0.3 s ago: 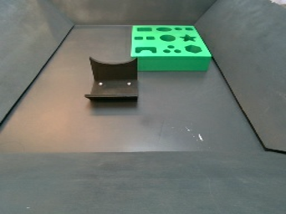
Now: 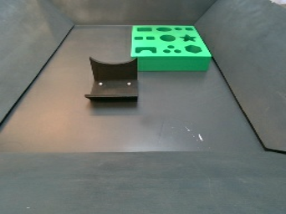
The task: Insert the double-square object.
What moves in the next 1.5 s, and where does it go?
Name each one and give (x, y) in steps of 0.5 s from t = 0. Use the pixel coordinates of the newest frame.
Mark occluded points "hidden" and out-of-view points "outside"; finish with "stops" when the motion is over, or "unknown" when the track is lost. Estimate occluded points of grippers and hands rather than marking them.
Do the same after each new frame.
red double-square peg: hidden (151, 4) (152, 11) (150, 17)

